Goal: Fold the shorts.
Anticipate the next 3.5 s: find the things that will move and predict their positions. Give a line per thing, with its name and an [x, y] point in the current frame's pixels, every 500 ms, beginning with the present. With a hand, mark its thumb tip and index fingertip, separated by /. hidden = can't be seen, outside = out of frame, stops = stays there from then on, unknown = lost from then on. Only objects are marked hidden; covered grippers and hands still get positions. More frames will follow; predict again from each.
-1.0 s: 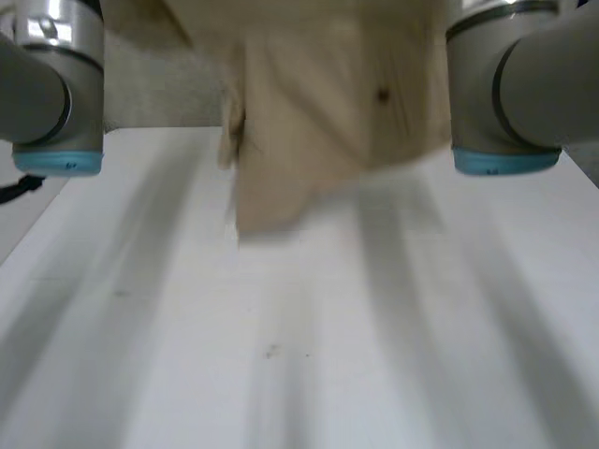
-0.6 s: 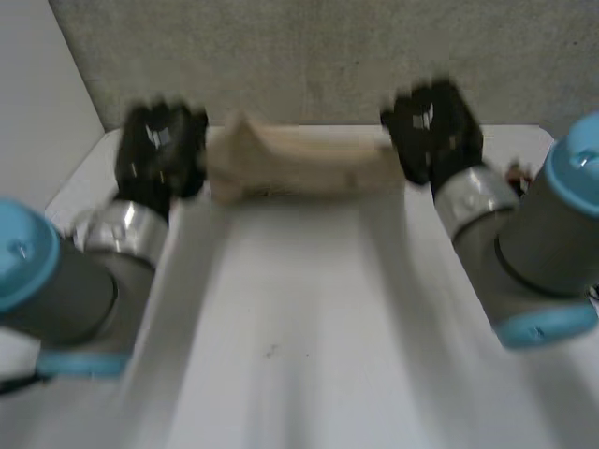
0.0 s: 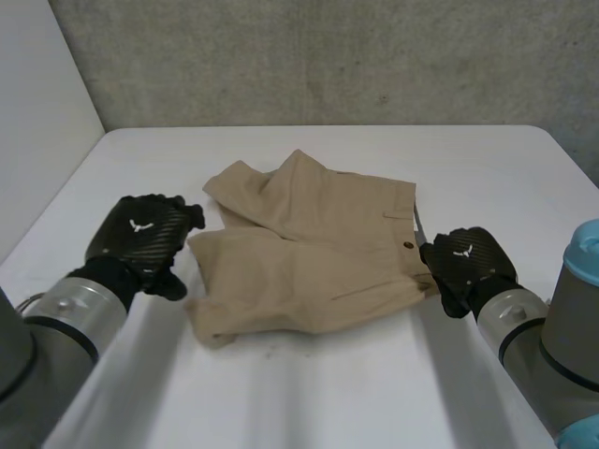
tan shorts: [311, 248] [311, 251] [304, 224] [303, 194] [325, 227] [329, 258] [333, 288] [335, 306]
left robot hand: [182, 294]/[201, 224] [196, 332]/[211, 284] [172, 222]/[174, 206] [131, 132]/[136, 115] [173, 178]/[184, 159] [169, 260]/[185, 232] [165, 343]/[186, 304] [163, 392]/[186, 348]
right robot hand: [446, 296]/[429, 268] [446, 301]/[433, 281] [456, 254]/[448, 239] [490, 150]/[478, 131] [462, 182]/[446, 159] [471, 263]/[449, 239] [480, 344]/[451, 319] [486, 393]/[452, 367]

